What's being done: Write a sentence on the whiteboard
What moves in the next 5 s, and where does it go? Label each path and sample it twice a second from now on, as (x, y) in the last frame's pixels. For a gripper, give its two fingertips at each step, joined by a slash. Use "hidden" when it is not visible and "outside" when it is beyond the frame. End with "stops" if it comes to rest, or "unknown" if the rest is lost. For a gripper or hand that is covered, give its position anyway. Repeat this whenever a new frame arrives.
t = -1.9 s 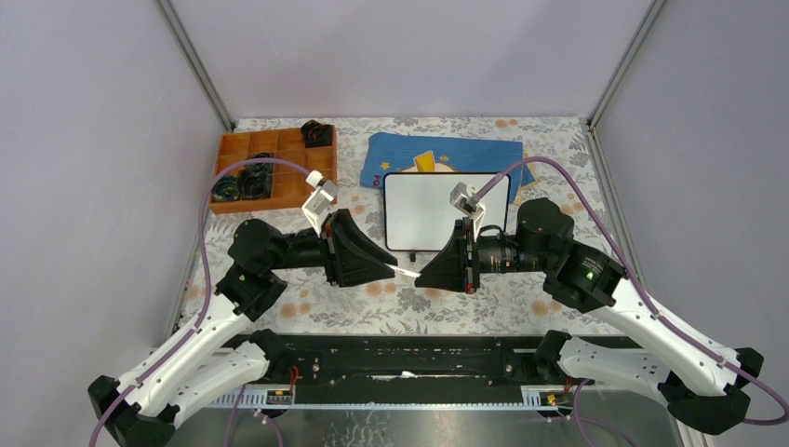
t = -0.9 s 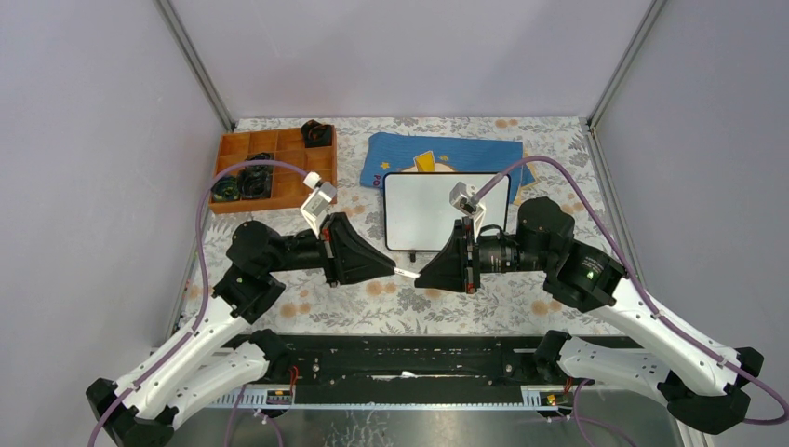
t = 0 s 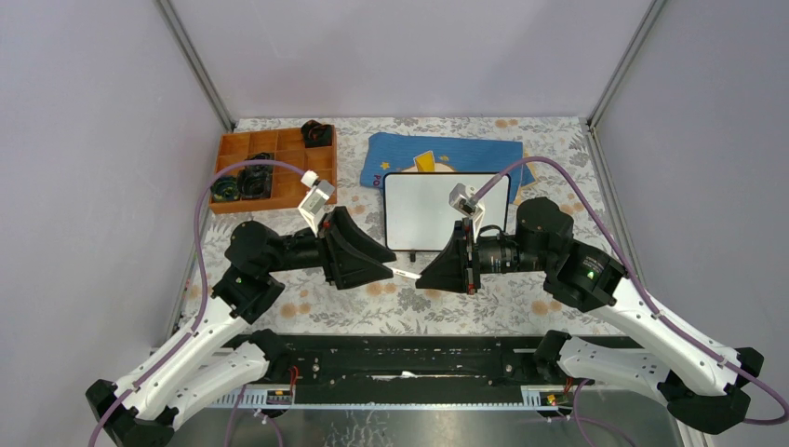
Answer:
white marker pen: (408, 273) (408, 272) (408, 272) (408, 272) (408, 272) (406, 260) (399, 244) (394, 240) stops
robot's left gripper: (398, 258)/(395, 272) (397, 260)/(395, 271) (397, 266)/(397, 269) (397, 263)/(396, 271) (395, 265)/(395, 266) (395, 257)/(395, 257) (385, 237)/(385, 237) (380, 237)/(380, 237) stops
robot's right gripper: (417, 280)/(417, 279) (416, 277)/(417, 276) (417, 276)/(417, 275) (417, 278)/(417, 277) (417, 278)/(417, 277) (411, 279)/(417, 251) (409, 243)/(416, 223) (403, 239)/(410, 225) (394, 236)/(398, 228) stops

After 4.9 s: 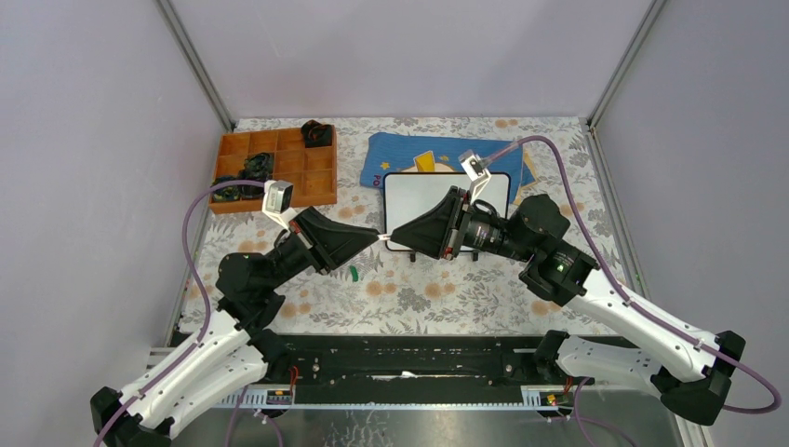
white marker pen: (391, 236) (391, 235) (391, 235) (391, 235) (391, 236) (438, 231) (477, 227) (470, 227) (449, 225) (439, 224) (432, 223)
robot's left gripper: (379, 233)/(379, 233) (379, 233)/(379, 233) (379, 233)/(379, 233) (380, 233)/(380, 233) (381, 228)/(377, 238) (353, 212)/(366, 224) (347, 221)/(376, 224) (347, 207)/(376, 208) (377, 203)/(393, 202) (376, 207)/(389, 207) (382, 209)/(390, 211)
robot's right gripper: (392, 235)/(393, 231) (391, 236)/(392, 233) (391, 235)/(392, 231) (391, 232)/(392, 228) (392, 231)/(392, 229) (450, 219)/(452, 217) (475, 222)/(478, 221) (464, 217)/(467, 216) (443, 218)/(447, 216) (432, 216)/(435, 215) (428, 218)/(432, 216)

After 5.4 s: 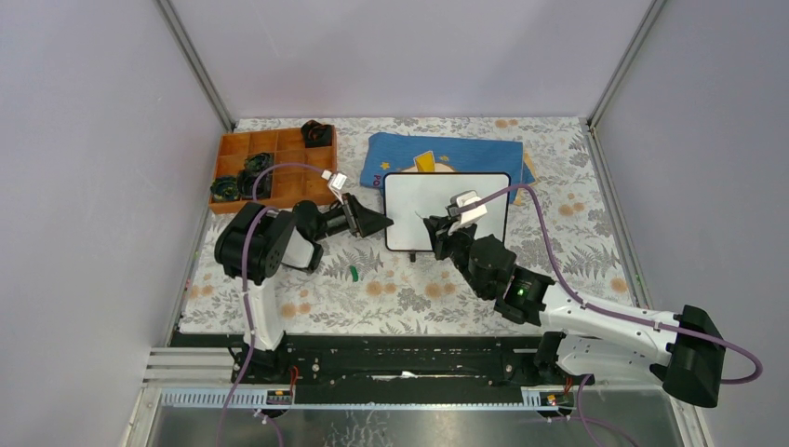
white marker pen: (430, 223) (427, 223) (420, 222) (414, 220) (408, 214) (408, 209) (412, 205) (416, 206) (419, 208) (424, 205) (424, 203)
robot's right gripper: (426, 218)/(429, 217) (423, 219)/(427, 218) (416, 216)/(419, 215) (412, 213)/(415, 212) (403, 205)/(407, 203) (407, 196)/(410, 195) (409, 194)/(413, 194) (409, 196)/(413, 195) (415, 203)/(418, 202) (419, 198)/(423, 197) (421, 194)/(424, 193)

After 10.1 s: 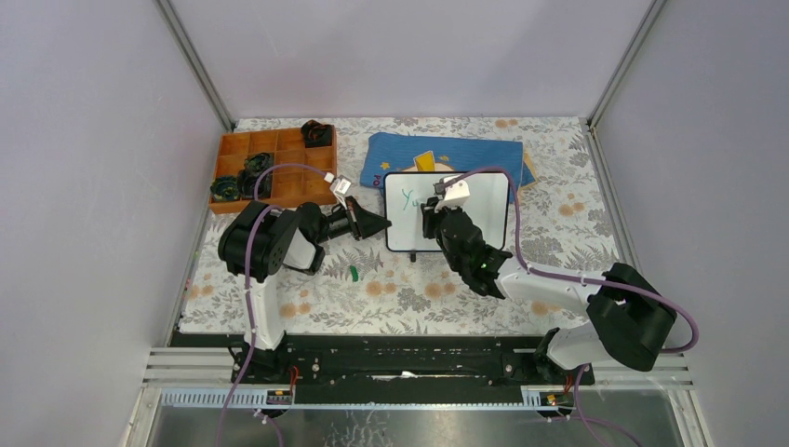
white marker pen: (429, 207) (432, 204) (435, 201) (434, 205) (433, 207) (434, 210) (437, 213) (439, 213) (440, 209) (447, 206) (459, 206)
robot's right gripper: (424, 204)/(427, 203) (421, 205)/(424, 204) (429, 196)/(432, 195) (429, 201)/(432, 200) (428, 203)/(431, 203) (428, 206)/(431, 206) (431, 210)/(434, 209) (436, 209)/(439, 209) (436, 203)/(440, 203) (439, 202)/(443, 201) (460, 200)/(463, 200)

